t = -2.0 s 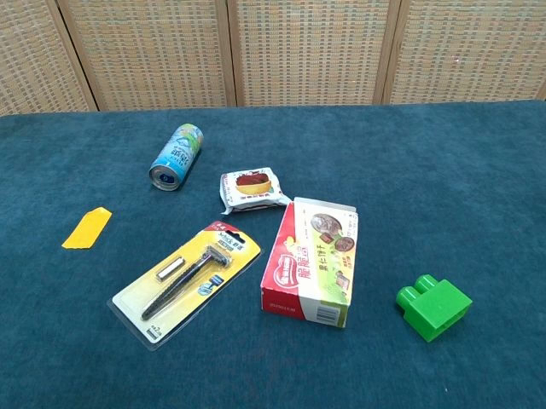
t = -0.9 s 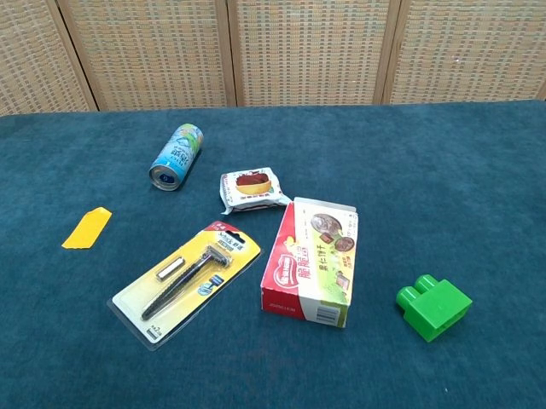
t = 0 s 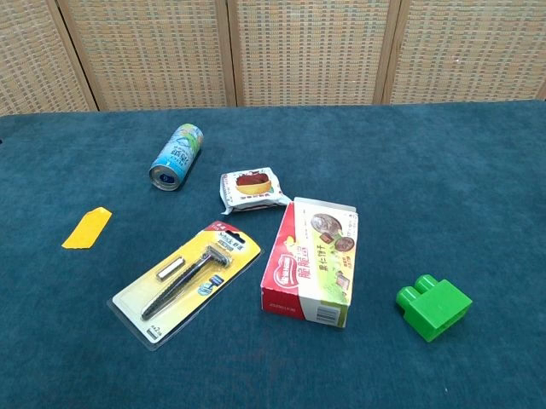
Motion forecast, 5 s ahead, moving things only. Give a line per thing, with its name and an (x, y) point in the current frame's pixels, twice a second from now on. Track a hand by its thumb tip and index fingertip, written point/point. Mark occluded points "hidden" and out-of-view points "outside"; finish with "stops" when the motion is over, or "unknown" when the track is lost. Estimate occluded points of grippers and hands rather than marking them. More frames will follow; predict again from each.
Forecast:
left robot hand: outside (25, 234)/(58, 160) (52, 244)/(86, 168) (74, 248)/(108, 176) (78, 245)/(112, 178) (85, 228)/(116, 175) (75, 230)/(107, 176) (58, 244)/(95, 185) (65, 239)/(100, 179) (64, 231)/(97, 168) (61, 223)/(91, 164)

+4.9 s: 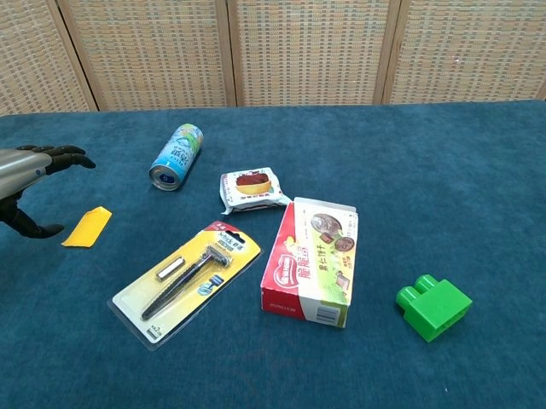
left robot hand: (62, 228)/(94, 166) (57, 209)/(84, 158) (57, 226)/(85, 181) (58, 238)/(90, 181) (63, 244)/(98, 176) (66, 247)/(102, 182) (69, 247)/(105, 185) (74, 244)/(109, 186) (78, 241)/(106, 202) (79, 240)/(87, 228) (77, 239)/(78, 232)

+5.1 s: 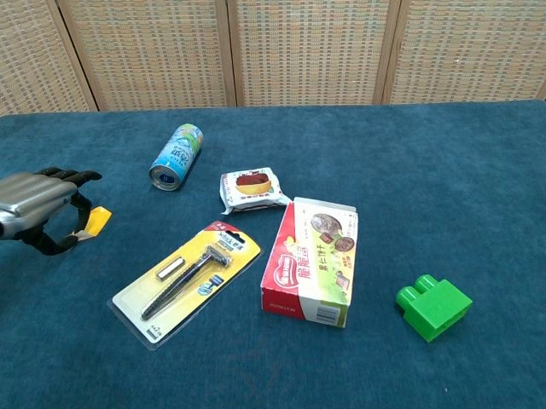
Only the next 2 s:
yellow tape strip: (90, 223) (91, 220) (90, 207) (101, 174) (94, 147)
left robot hand: (76, 239)/(77, 232) (81, 225)/(82, 220) (86, 199)/(88, 195) (92, 158)/(93, 153) (79, 132)/(89, 77)

